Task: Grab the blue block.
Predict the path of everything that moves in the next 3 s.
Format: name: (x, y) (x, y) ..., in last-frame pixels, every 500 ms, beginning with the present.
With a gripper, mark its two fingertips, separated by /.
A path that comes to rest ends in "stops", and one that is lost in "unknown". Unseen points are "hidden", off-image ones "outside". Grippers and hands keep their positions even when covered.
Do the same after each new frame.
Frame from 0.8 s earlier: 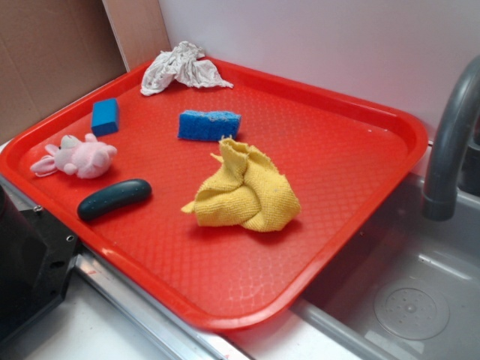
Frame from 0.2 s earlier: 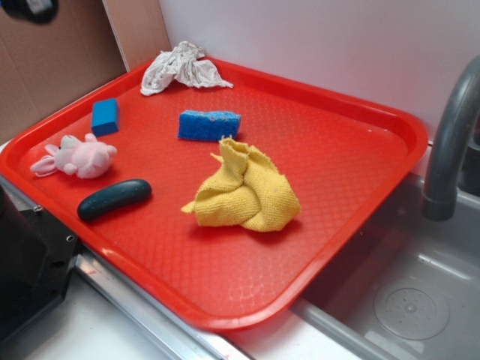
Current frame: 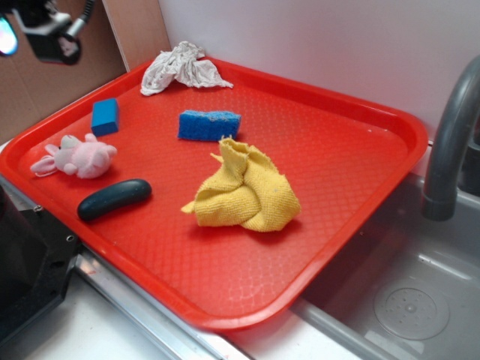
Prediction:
blue block: (105, 117) (105, 117) (107, 115) (111, 111) (115, 107) hidden hidden
robot's right gripper: (6, 49)/(59, 55) (85, 75)/(137, 62) (92, 96)/(142, 87) (81, 108)/(131, 102) (106, 122)/(147, 116) (108, 87)/(133, 85) outside

